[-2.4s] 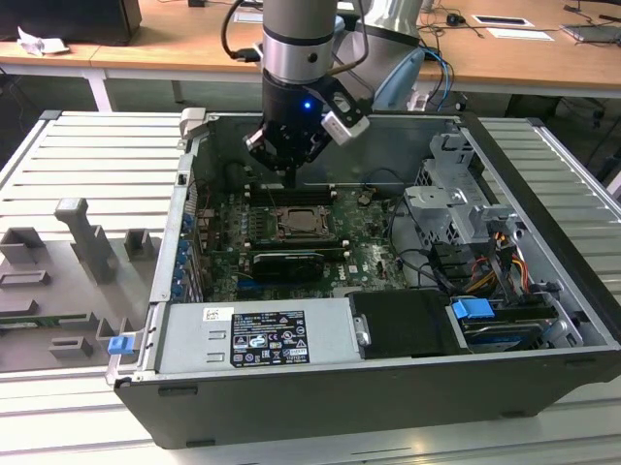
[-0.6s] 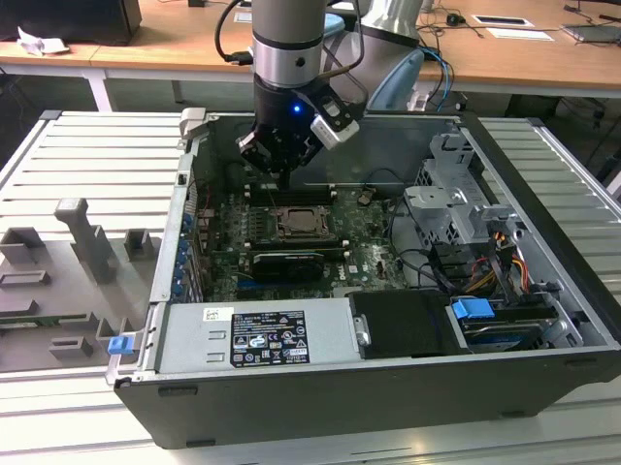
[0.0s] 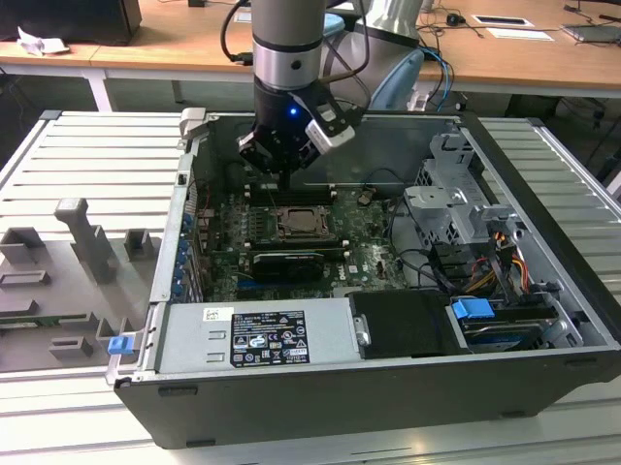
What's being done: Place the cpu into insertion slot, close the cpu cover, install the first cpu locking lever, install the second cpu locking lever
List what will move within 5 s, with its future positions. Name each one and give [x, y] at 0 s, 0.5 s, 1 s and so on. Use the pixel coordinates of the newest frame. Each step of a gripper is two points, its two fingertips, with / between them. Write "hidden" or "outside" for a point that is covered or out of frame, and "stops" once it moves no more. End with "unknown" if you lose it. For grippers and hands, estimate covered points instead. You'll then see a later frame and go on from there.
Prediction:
gripper: [284, 194]/[283, 194] [284, 195]/[284, 195] [284, 196]/[283, 196] [269, 197]/[268, 197] [260, 197]/[259, 197] [256, 193]/[256, 194] [255, 190]/[255, 190] [259, 190]/[258, 190] [264, 190]/[264, 190] [270, 190]/[270, 190] [278, 190]/[278, 190]

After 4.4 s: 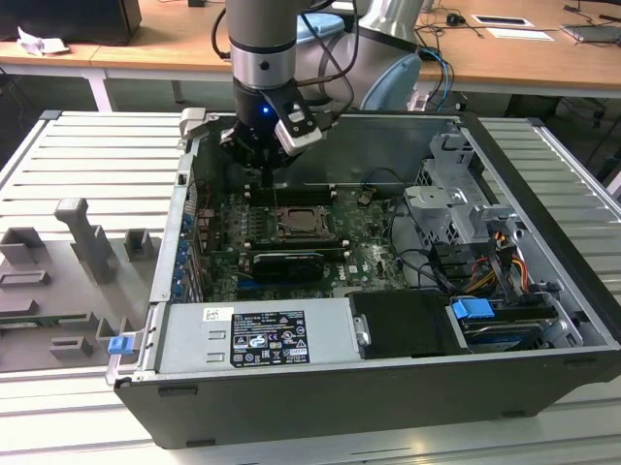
metal cpu locking lever: [275, 195] [281, 196] [288, 197] [295, 198] stops
gripper: [269, 190]/[269, 190] [276, 190]/[276, 190] [285, 190]/[285, 190] [294, 190]/[293, 190] [294, 186]/[294, 186] [294, 188]/[294, 188] [294, 189]/[294, 189] [294, 190]/[294, 190] [294, 191]/[294, 191] [295, 194]/[294, 194] [295, 197]/[295, 197]

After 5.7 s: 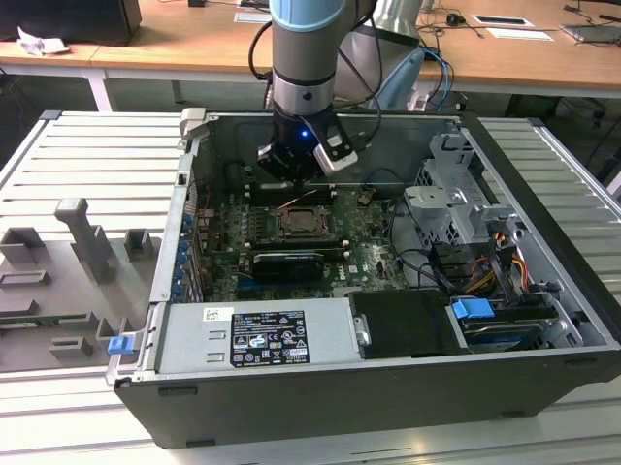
gripper: [298, 198]/[297, 198] [299, 198]/[299, 198] [299, 198]/[299, 199] [300, 199]/[300, 199] [304, 200]/[304, 200] [306, 201]/[306, 201] [308, 203]/[308, 203] [309, 204]/[309, 204] stops

